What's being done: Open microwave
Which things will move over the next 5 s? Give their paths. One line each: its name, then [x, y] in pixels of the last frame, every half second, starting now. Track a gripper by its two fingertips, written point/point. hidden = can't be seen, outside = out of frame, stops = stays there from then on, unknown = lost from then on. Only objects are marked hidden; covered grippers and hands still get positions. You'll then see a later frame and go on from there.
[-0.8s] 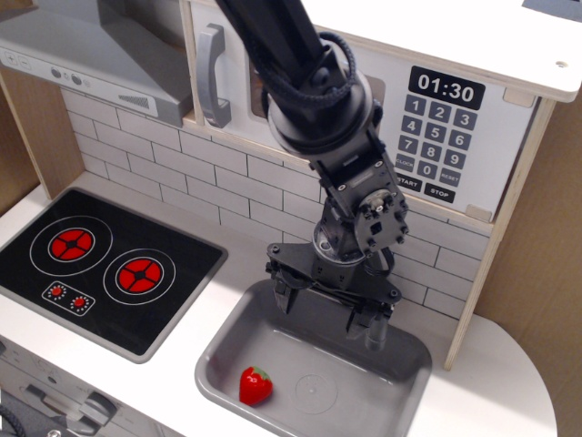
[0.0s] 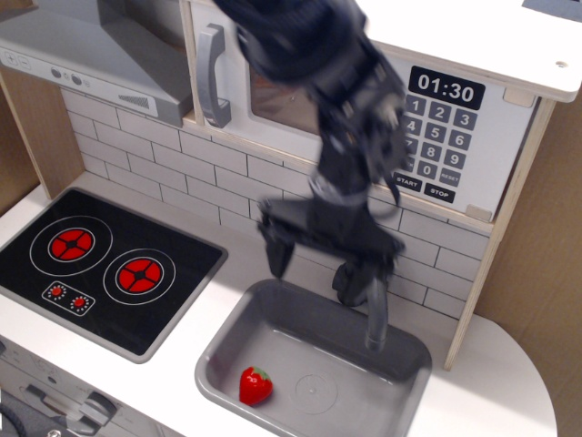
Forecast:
white microwave door: [351, 112] [351, 112] [351, 112] [351, 112] [351, 112] [350, 113] [344, 121] [333, 138] [331, 138] [331, 137] [328, 145]
black robot gripper: [276, 277]/[353, 301] [235, 178]/[309, 197] [202, 130]/[270, 146] [180, 99]/[238, 113] [188, 89]/[228, 97] [190, 93]/[211, 98] [174, 115]/[195, 121] [136, 153]/[170, 163] [62, 114]/[118, 124] [15, 76]/[84, 77] [150, 127]/[220, 142]

